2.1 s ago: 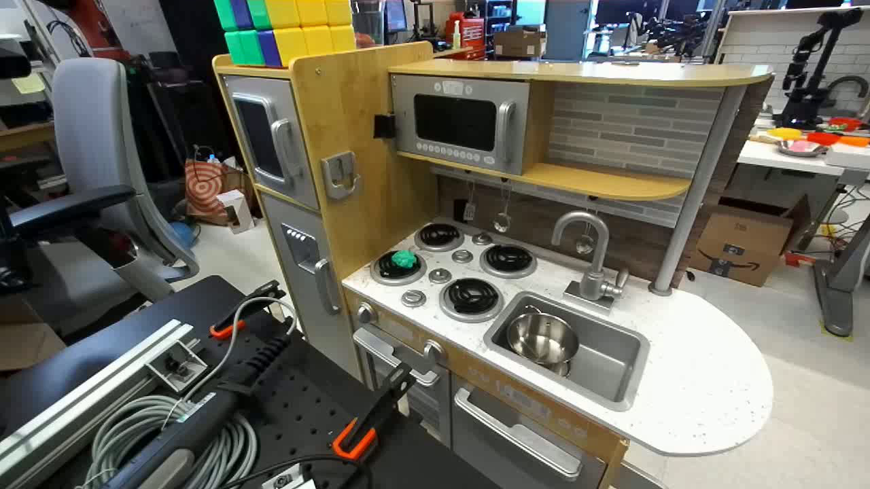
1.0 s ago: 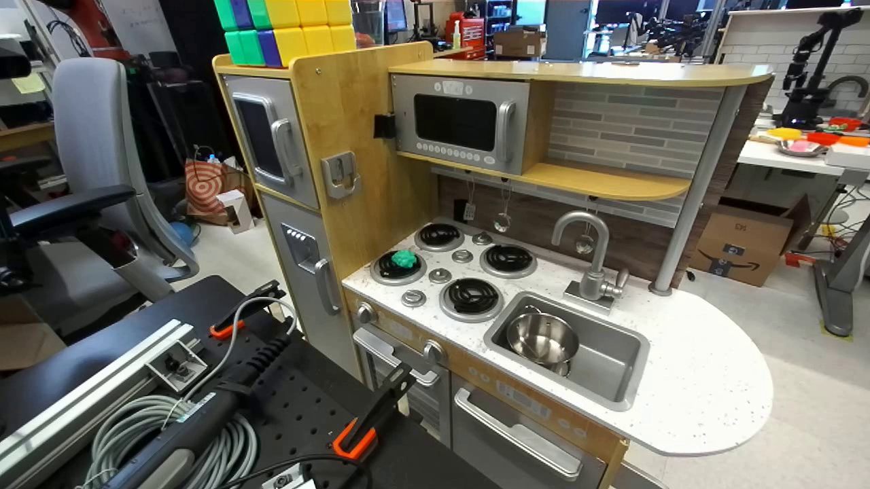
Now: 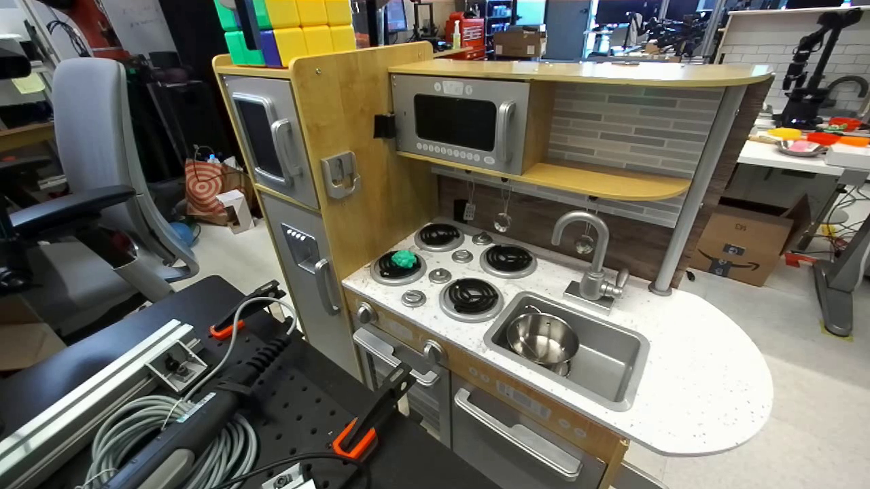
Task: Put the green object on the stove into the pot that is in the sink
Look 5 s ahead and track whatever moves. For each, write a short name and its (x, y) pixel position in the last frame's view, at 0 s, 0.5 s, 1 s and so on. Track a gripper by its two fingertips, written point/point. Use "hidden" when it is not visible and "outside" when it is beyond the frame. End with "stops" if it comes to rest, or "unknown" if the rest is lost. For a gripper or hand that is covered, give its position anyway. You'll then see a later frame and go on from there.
gripper: (374, 44)/(264, 48) (367, 40)/(270, 54) (387, 47)/(290, 71) (413, 64)/(343, 99) (419, 119)/(359, 145) (412, 189)/(364, 200) (414, 195)/(365, 204) (429, 190)/(390, 213) (421, 219)/(389, 242) (427, 232)/(397, 252) (414, 238)/(385, 255)

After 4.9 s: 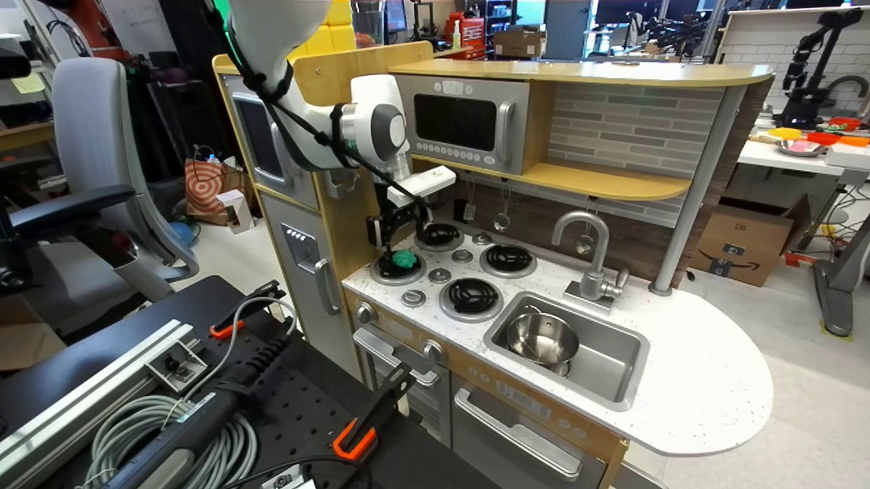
green bumpy toy: (404, 258) (404, 258) (404, 258) (404, 258) (402, 258) (410, 258) (458, 277) (504, 327) (536, 334) (544, 323) (543, 329)
gripper: (421, 240)/(392, 257) (407, 235)/(378, 251) (412, 244)/(383, 260) (417, 250)/(390, 266) (413, 260)/(400, 268) (418, 259)/(405, 267) (472, 282)/(453, 289) (517, 341)/(492, 340) (548, 349)/(522, 342) (554, 337)/(529, 328) (552, 342)/(529, 332)

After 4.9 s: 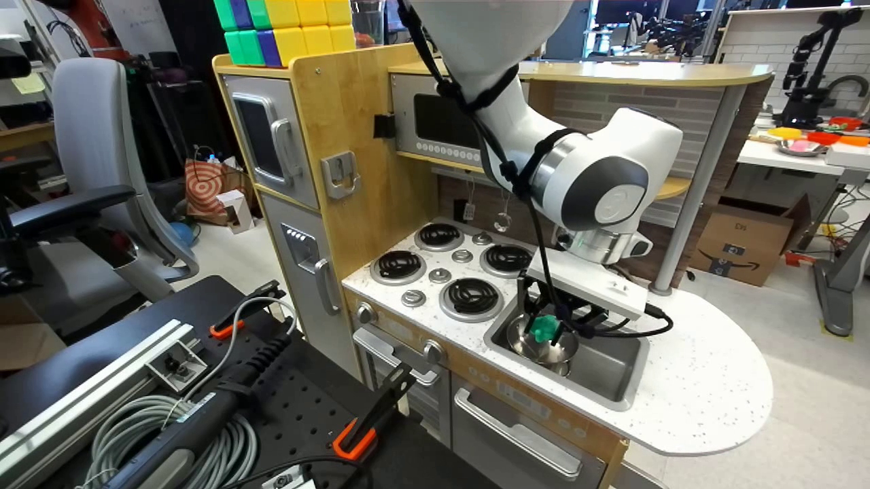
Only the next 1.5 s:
green bumpy toy: (544, 327) (540, 336) (536, 345) (533, 350)
gripper: (553, 343)/(529, 333) (545, 332)/(520, 321) (547, 312)/(502, 294) (544, 252)/(498, 248)

